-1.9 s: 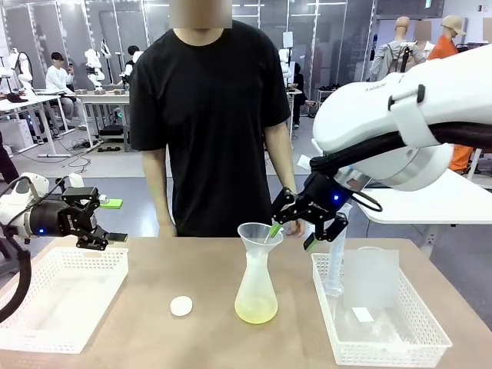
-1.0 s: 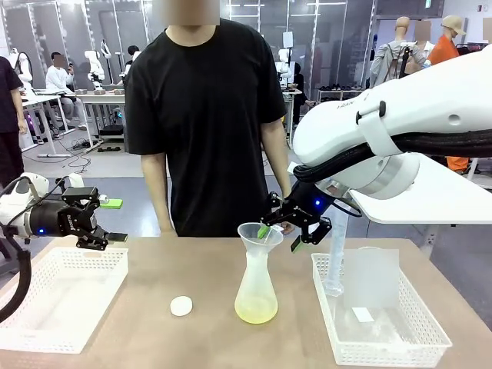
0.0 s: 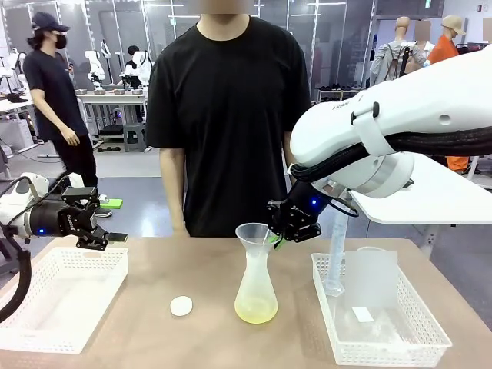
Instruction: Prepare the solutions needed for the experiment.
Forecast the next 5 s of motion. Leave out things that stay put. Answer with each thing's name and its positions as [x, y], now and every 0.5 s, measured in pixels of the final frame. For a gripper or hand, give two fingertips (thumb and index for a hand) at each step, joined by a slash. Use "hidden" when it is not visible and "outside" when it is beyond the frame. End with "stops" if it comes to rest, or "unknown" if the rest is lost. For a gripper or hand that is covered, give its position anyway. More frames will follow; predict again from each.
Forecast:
clear plastic funnel: [258, 249] [257, 249] [257, 248] [257, 234] [257, 216] [262, 207] [287, 204] [341, 216] [368, 235] [375, 261] [379, 292]
conical flask with yellow liquid: [256, 288] [256, 288] [256, 288] [256, 288] [256, 288] [256, 288] [256, 288] [256, 288] [248, 278] [246, 268] [235, 258]
hand on the left: [189, 245]/[183, 254] [189, 245]/[183, 254] [188, 244]/[182, 254] [189, 244]/[183, 254] [190, 244]/[184, 254] [190, 244]/[184, 253] [190, 243]/[184, 252] [189, 242]/[183, 251] [189, 241]/[183, 250] [189, 241]/[183, 250] [188, 235]/[181, 245]
hand on the right: [293, 234]/[299, 240] [293, 234]/[299, 240] [293, 234]/[299, 240] [293, 235]/[299, 242] [293, 234]/[298, 241] [286, 227]/[290, 234] [268, 240]/[284, 256] [250, 252]/[268, 269] [244, 241]/[253, 257] [243, 231]/[247, 248] [238, 223]/[238, 238]
robot's right gripper: [272, 246]/[272, 245] [272, 245]/[270, 244] [272, 243]/[270, 243] [272, 231]/[270, 230] [273, 213]/[271, 212] [276, 203]/[275, 203] [301, 199]/[299, 198] [358, 213]/[356, 212] [392, 230]/[391, 229] [393, 258]/[391, 257] [397, 291]/[393, 290]

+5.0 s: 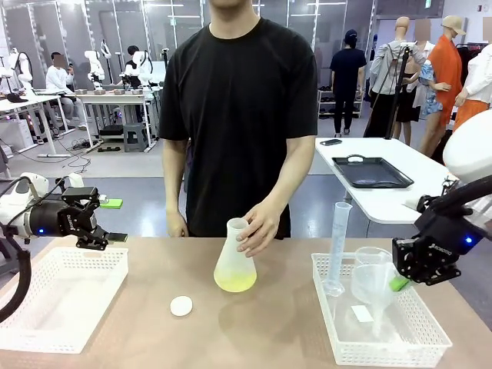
clear plastic funnel: [379, 292] [368, 329] [368, 328] [368, 326] [367, 324] [366, 322] [367, 322] [367, 318] [367, 317] stops
conical flask with yellow liquid: [235, 258] [239, 244] [237, 237] [236, 230] [237, 230] [240, 230] [237, 233] [224, 266] [218, 281] [215, 289] [213, 296]
white screw cap: [181, 306] [181, 306] [206, 255] [230, 205] [236, 195] [238, 197] [236, 199] [223, 231] [217, 246] [213, 255] [211, 262]
hand on the left: [188, 235]/[181, 245] [185, 260]/[175, 274] [207, 227]/[201, 240] [229, 195]/[227, 205] [233, 186]/[229, 196] [233, 183]/[226, 193] [235, 191]/[231, 202] [229, 224]/[219, 236] [211, 232]/[201, 242] [191, 233]/[183, 240] [176, 234]/[170, 241]
hand on the right: [238, 223]/[238, 238] [239, 211]/[239, 226] [238, 204]/[237, 219] [238, 197]/[234, 212] [239, 196]/[236, 211] [241, 196]/[239, 212] [239, 198]/[236, 214] [261, 212]/[260, 221] [271, 219]/[272, 226] [276, 223]/[279, 230] [281, 224]/[284, 232]
robot's right gripper: [397, 291]/[393, 290] [400, 302]/[376, 293] [400, 304]/[374, 294] [400, 304]/[374, 294] [398, 304]/[372, 293] [379, 278]/[356, 262] [363, 263]/[350, 236] [356, 251]/[353, 222] [348, 242]/[347, 215] [344, 247]/[344, 219] [346, 246]/[345, 218]

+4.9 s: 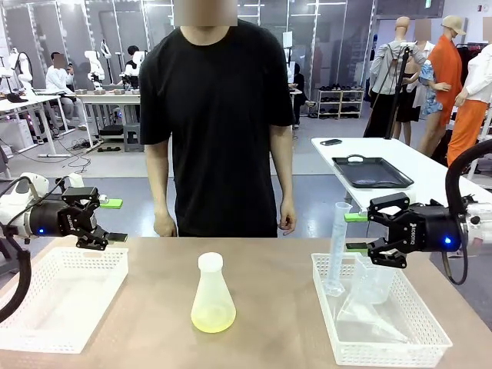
clear plastic funnel: [367, 314] [367, 314] [367, 314] [367, 314] [367, 314] [363, 304] [350, 234] [349, 190] [352, 162] [365, 166] [373, 168]
white plastic basket: [378, 310] [378, 310] [378, 310] [378, 310] [378, 310] [375, 297] [356, 228] [350, 186] [352, 160] [366, 165] [373, 168]
clear graduated cylinder: [337, 250] [337, 250] [337, 250] [337, 250] [337, 250] [336, 241] [328, 190] [327, 158] [331, 137] [346, 141] [355, 143]
clear plastic beaker: [374, 275] [374, 275] [374, 275] [374, 275] [374, 275] [371, 265] [357, 208] [351, 171] [351, 148] [364, 153] [373, 156]
hand on the left: [175, 233]/[169, 239] [179, 239]/[173, 248] [228, 232]/[223, 243] [301, 254]/[299, 263] [371, 323]/[374, 342] [380, 320]/[383, 335] [359, 238]/[358, 253] [355, 191]/[352, 204] [359, 162]/[355, 173] [373, 166]/[369, 177] [365, 173]/[359, 183]
hand on the right: [281, 226]/[284, 234] [281, 216]/[283, 224] [290, 209]/[289, 215] [310, 205]/[306, 211] [338, 233]/[330, 246] [351, 239]/[338, 249] [341, 190]/[336, 203] [337, 160]/[332, 171] [338, 141]/[333, 150] [352, 146]/[347, 154] [353, 151]/[349, 157]
robot's left gripper: [122, 206]/[126, 236] [123, 207]/[127, 236] [159, 212]/[159, 240] [175, 241]/[177, 254] [164, 272]/[172, 267] [165, 271]/[172, 268] [177, 255]/[185, 243] [168, 261]/[187, 240] [167, 260]/[186, 239] [189, 258]/[208, 235] [178, 266]/[205, 247]

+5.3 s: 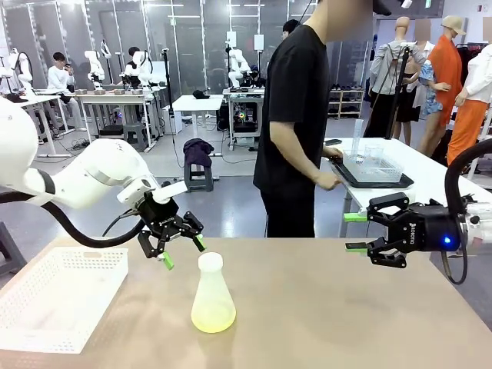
conical flask with yellow liquid: [213, 296] [213, 296] [213, 296] [213, 296] [213, 296] [213, 296] [213, 296] [213, 296] [213, 296] [210, 294] [207, 285]
white screw cap: [211, 262] [211, 262] [211, 262] [211, 262] [211, 262] [211, 262] [211, 262] [211, 262] [211, 262] [207, 259] [204, 251]
hand on the left: [341, 181]/[333, 188] [334, 181]/[331, 188] [343, 103]/[346, 104] [359, 54]/[365, 47] [382, 40]/[388, 32] [377, 42]/[384, 33] [378, 96]/[381, 95] [381, 178]/[380, 187] [377, 184]/[375, 192] stops
robot's left gripper: [173, 268]/[203, 251] [186, 272]/[215, 254] [190, 282]/[220, 264] [195, 283]/[226, 265] [200, 282]/[231, 264] [194, 287]/[228, 270] [194, 291]/[229, 274] [199, 287]/[234, 272] [208, 286]/[227, 279] [217, 283]/[218, 282] [212, 277]/[220, 274]

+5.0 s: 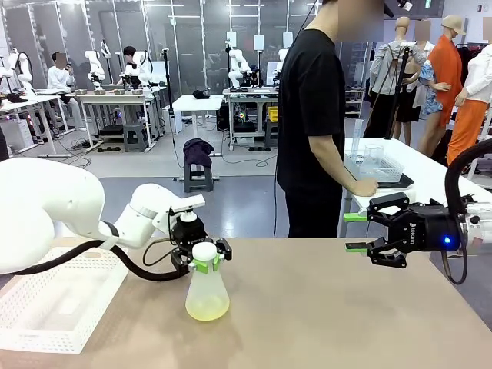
conical flask with yellow liquid: [207, 285] [190, 254] [145, 221] [84, 193] [57, 213] [54, 233] [66, 251] [78, 263] [83, 270] stops
white screw cap: [204, 251] [188, 219] [140, 185] [75, 156] [40, 177] [37, 198] [52, 215] [68, 230] [75, 237] [78, 241] [78, 241]
robot's left gripper: [212, 277]/[220, 274] [195, 243]/[204, 240] [158, 198]/[168, 195] [91, 175]/[100, 172] [53, 191]/[61, 187] [48, 211]/[56, 207] [67, 228]/[75, 224] [82, 244]/[88, 240] [88, 254]/[95, 250] [82, 261]/[102, 248] [73, 265]/[99, 247]

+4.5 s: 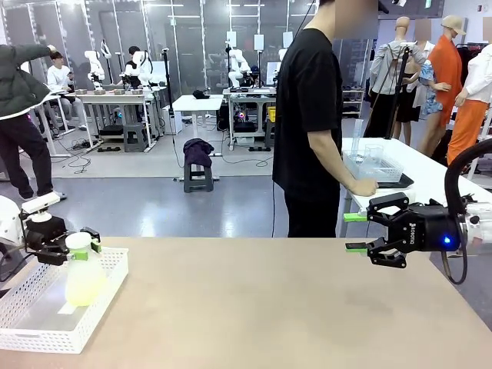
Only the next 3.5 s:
robot's left gripper: [82, 261]/[102, 248] [73, 265]/[99, 247] [64, 268]/[93, 249] [65, 268]/[94, 249] [62, 268]/[90, 249] [25, 265]/[53, 248] [13, 233]/[43, 244] [8, 215]/[32, 242]

